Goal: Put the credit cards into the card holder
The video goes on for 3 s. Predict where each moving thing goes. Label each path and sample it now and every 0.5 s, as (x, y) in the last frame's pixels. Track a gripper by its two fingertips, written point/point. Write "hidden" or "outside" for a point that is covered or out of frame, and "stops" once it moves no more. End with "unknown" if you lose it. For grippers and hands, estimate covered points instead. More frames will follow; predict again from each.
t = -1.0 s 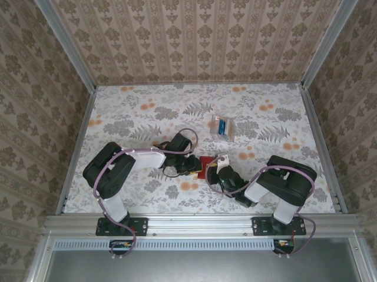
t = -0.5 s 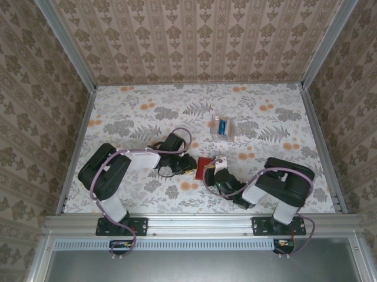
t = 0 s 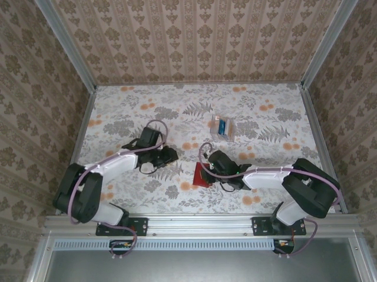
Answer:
robot's left gripper: (174, 161)/(177, 159) (166, 162)/(170, 160) (140, 148)/(159, 145) (118, 144)/(139, 145) (110, 140)/(131, 138) (114, 131)/(134, 131) (114, 133)/(134, 132)
robot's right gripper: (203, 174)/(205, 173) (206, 173)/(212, 171) (224, 144)/(245, 138) (257, 140)/(279, 140) (255, 137)/(276, 138) (253, 128)/(273, 129) (252, 129)/(272, 130)

